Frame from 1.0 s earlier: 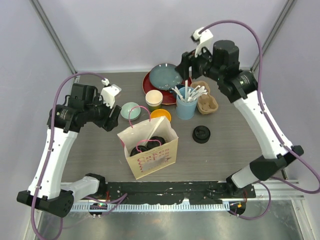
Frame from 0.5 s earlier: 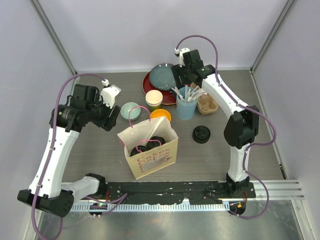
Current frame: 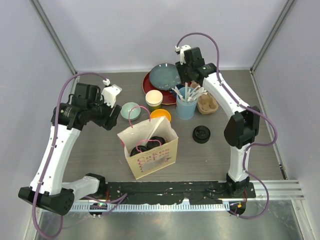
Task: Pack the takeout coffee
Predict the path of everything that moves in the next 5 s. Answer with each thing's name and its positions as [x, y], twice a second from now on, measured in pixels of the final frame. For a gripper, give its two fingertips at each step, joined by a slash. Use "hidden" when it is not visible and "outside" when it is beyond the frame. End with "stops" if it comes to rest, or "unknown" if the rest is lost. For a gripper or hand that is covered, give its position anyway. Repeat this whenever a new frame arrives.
white wrapped straw: [186, 95] [186, 95] [192, 85] [182, 74] [160, 108] [153, 122] [153, 128] [153, 132] stops
robot's left gripper: [105, 116]/[116, 123] [105, 116]/[116, 123] [105, 117]/[116, 124] [105, 123]/[116, 129] [106, 122]/[116, 129] [106, 122]/[116, 129] [106, 122]/[116, 129] [106, 122]/[116, 129] [103, 123]/[114, 127] [99, 119]/[113, 119] [95, 118]/[111, 115]
robot's right gripper: [181, 79]/[187, 76] [185, 79]/[185, 79] [195, 61]/[195, 61] [195, 56]/[195, 56] [178, 85]/[178, 85] [163, 94]/[163, 94] [160, 103]/[162, 100] [166, 94]/[177, 82] [218, 93]/[236, 94] [229, 109]/[245, 114] [225, 114]/[241, 117]

